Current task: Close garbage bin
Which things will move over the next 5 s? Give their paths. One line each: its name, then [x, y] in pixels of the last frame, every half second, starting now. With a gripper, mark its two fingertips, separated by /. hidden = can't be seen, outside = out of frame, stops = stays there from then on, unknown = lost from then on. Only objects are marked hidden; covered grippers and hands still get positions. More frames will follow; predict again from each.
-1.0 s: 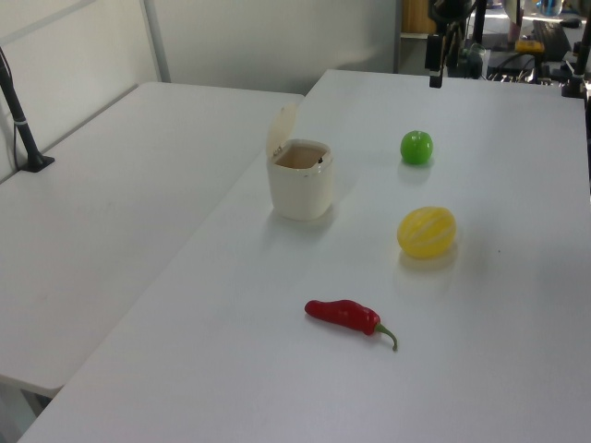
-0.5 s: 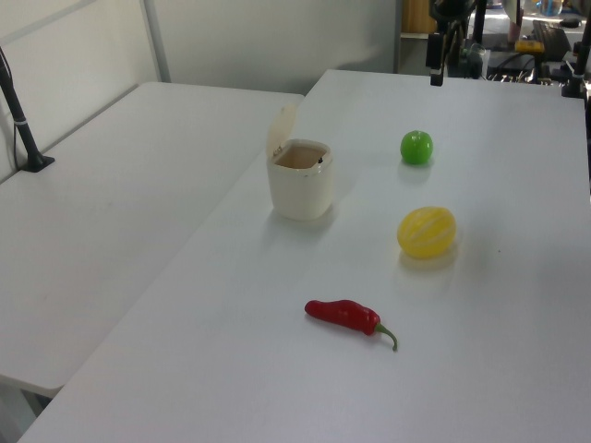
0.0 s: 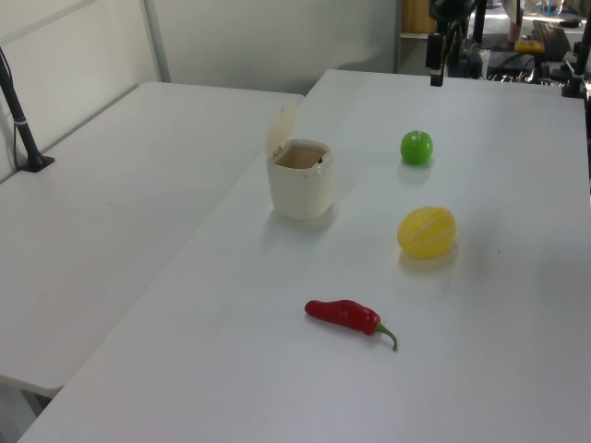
gripper: [453, 66]/[437, 86] [448, 78]/[441, 86] [444, 83]/[444, 83] [428, 86]/[427, 86] [377, 74]/[377, 74] [335, 59]/[335, 59] [297, 77]/[297, 77] [282, 90]/[282, 90] [279, 95]/[279, 95] [282, 105]/[282, 105] [295, 125]/[295, 125]

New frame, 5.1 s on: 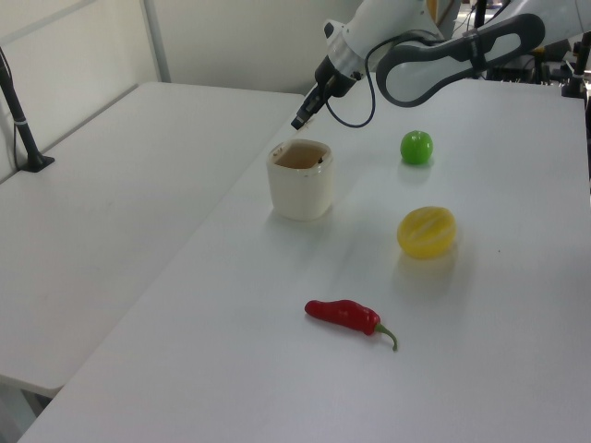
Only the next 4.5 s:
white garbage bin lid: [292, 138] [297, 146] [299, 151] stops
gripper: [296, 126]/[296, 126] [308, 139]/[308, 140] [311, 148]/[311, 148] [314, 153]/[314, 153] [315, 156]/[315, 156] [315, 156]/[315, 156] [315, 156]/[315, 156] [314, 148]/[314, 148] [354, 119]/[354, 120] [418, 102]/[418, 103]

